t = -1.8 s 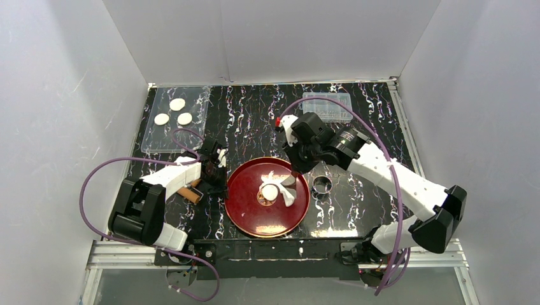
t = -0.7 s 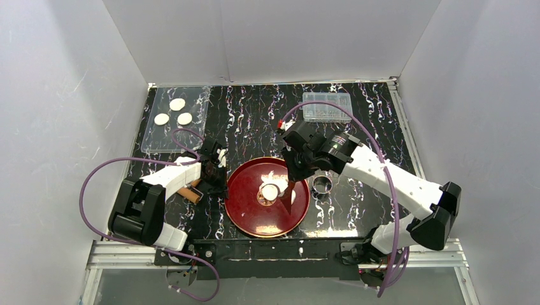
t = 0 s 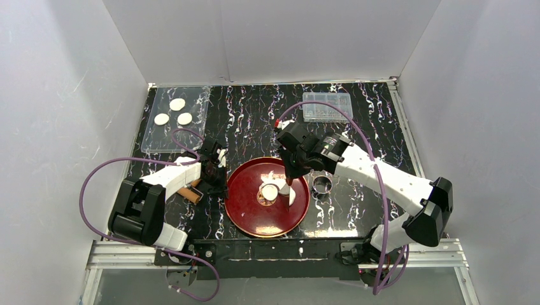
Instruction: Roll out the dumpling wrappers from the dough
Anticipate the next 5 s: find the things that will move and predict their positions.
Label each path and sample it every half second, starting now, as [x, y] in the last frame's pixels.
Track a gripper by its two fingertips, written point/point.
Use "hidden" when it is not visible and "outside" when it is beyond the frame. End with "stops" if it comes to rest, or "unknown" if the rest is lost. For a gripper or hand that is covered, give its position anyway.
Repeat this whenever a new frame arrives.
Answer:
irregular white dough scrap: [284, 190] [283, 187] [283, 183] [283, 180] [283, 178] [284, 179] [286, 183] [287, 187] [287, 189] [286, 189] [285, 197]
metal scraper with wooden handle: [289, 182] [289, 179] [290, 176] [290, 172] [291, 170] [292, 171] [297, 170] stops
left gripper: [223, 190]/[229, 187] [223, 190]/[229, 187] [224, 189]/[230, 186] [224, 188]/[230, 185] [224, 188]/[231, 185] [224, 187]/[231, 184] [225, 184]/[232, 181] [228, 180]/[235, 180] [228, 180]/[236, 181] [224, 193]/[232, 192] [222, 196]/[228, 194]
right gripper: [286, 177]/[293, 179] [287, 174]/[294, 176] [288, 171]/[295, 173] [289, 167]/[296, 170] [290, 166]/[296, 168] [292, 166]/[298, 169] [296, 166]/[303, 170] stops

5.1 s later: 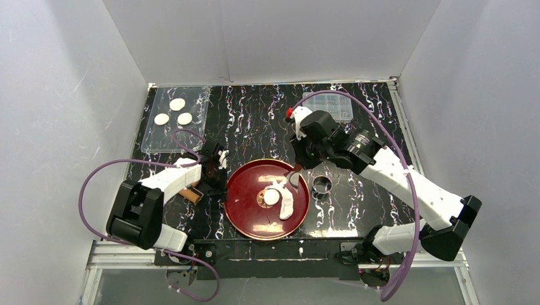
irregular white dough scrap: [284, 201] [284, 201] [284, 201] [285, 201] [285, 201] [285, 201] [285, 201] [285, 200] hidden [284, 186] [283, 182]
metal scraper with wooden handle: [297, 169] [289, 167] [291, 177] [281, 207] [279, 201] [276, 202] [276, 203] [278, 202] [285, 198] [293, 188] [293, 180]
right gripper: [295, 163]/[302, 167] [288, 162]/[295, 166] [290, 169]/[297, 172] [283, 190]/[290, 192] [278, 194]/[285, 196] [274, 198]/[281, 199] [272, 200]/[280, 201] [275, 200]/[282, 201] [281, 196]/[289, 196] [289, 187]/[296, 187] [289, 180]/[297, 180]

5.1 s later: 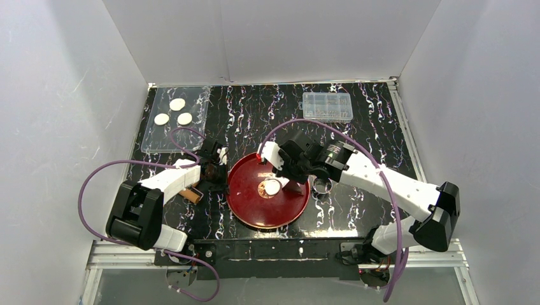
irregular white dough scrap: [283, 180] [282, 174] [281, 170] [281, 167] [283, 168] [286, 170] [289, 170] [292, 172] [292, 175] stops
metal scraper with wooden handle: [293, 179] [292, 172] [292, 167] [292, 165] [295, 165] [299, 165] [302, 163] [305, 162] [303, 160] [299, 160] [289, 162]
left gripper: [224, 190]/[229, 187] [224, 189]/[230, 186] [226, 188]/[231, 185] [226, 188]/[232, 185] [226, 188]/[232, 185] [226, 188]/[232, 186] [224, 189]/[230, 186] [224, 189]/[230, 186] [225, 186]/[235, 182] [228, 183]/[242, 176] [237, 185]/[259, 175]
right gripper: [289, 178]/[296, 178] [289, 171]/[296, 171] [288, 166]/[296, 166] [289, 163]/[297, 162] [291, 162]/[299, 161] [296, 162]/[304, 162] [301, 160]/[308, 162] [304, 158]/[311, 161] [304, 155]/[310, 159] [303, 152]/[308, 157] [297, 152]/[302, 158]

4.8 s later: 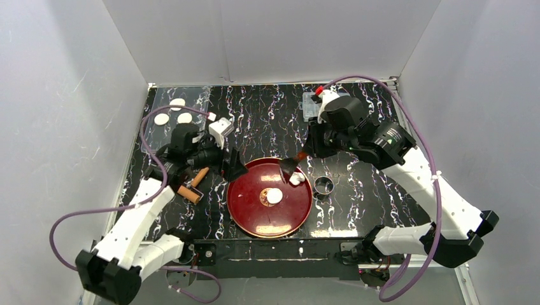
metal scraper with wooden handle: [297, 160] [277, 165] [265, 168] [255, 174] [250, 182] [245, 190] stops
left gripper: [229, 180]/[247, 171] [245, 187]/[270, 175] [249, 179]/[273, 168] [253, 178]/[274, 167] [258, 188]/[270, 174] [261, 197]/[266, 180] [259, 198]/[265, 180] [257, 198]/[263, 180] [258, 198]/[264, 180] [259, 195]/[265, 179] [258, 193]/[263, 178]
right gripper: [302, 151]/[307, 156] [290, 152]/[295, 159] [283, 151]/[291, 159] [279, 157]/[290, 165] [280, 176]/[296, 180] [279, 191]/[301, 193] [275, 190]/[297, 191] [272, 190]/[295, 190] [272, 193]/[294, 193] [275, 200]/[299, 201] [275, 197]/[298, 198]

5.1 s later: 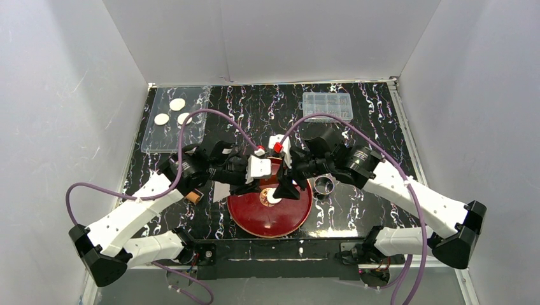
metal scraper with wooden handle: [243, 186] [243, 186] [244, 186] [262, 192] [266, 190] [268, 185] stops
left gripper: [257, 192]/[263, 178] [258, 195]/[264, 177] [257, 197]/[265, 177] [243, 204]/[263, 193] [243, 208]/[261, 193] [256, 205]/[260, 173] [263, 200]/[262, 169] [264, 200]/[264, 173] [263, 201]/[264, 173] [260, 206]/[260, 166] [256, 207]/[257, 162]
right gripper: [275, 196]/[298, 198] [273, 193]/[294, 194] [272, 190]/[292, 191] [283, 188]/[286, 201] [285, 185]/[285, 201] [280, 180]/[278, 195] [276, 176]/[274, 192] [272, 171]/[271, 189] [271, 170]/[270, 188] [275, 174]/[273, 192] [282, 179]/[280, 195]

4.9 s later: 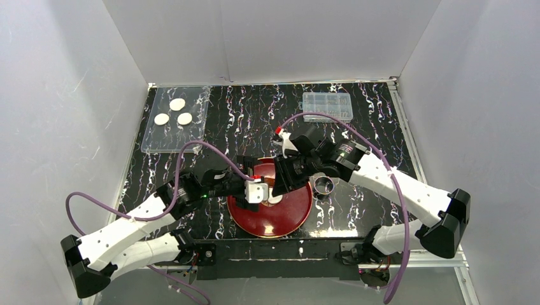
metal scraper with wooden handle: [267, 183] [286, 189] [301, 197] [303, 204] [299, 195] [302, 186] [313, 187] [308, 187] [305, 196] stops
left gripper: [257, 210]/[257, 161] [250, 196]/[258, 168] [236, 190]/[245, 179] [221, 194]/[230, 191] [219, 194]/[226, 191] [221, 191]/[227, 189] stops
right gripper: [278, 178]/[275, 195] [299, 186]/[297, 197] [313, 195]/[312, 203] [315, 200]/[313, 209] [311, 192]/[310, 200] [313, 186]/[310, 193] [321, 187]/[317, 194] [318, 189]/[313, 195] [316, 200]/[310, 206] [315, 202]/[310, 208] [315, 204]/[309, 210]

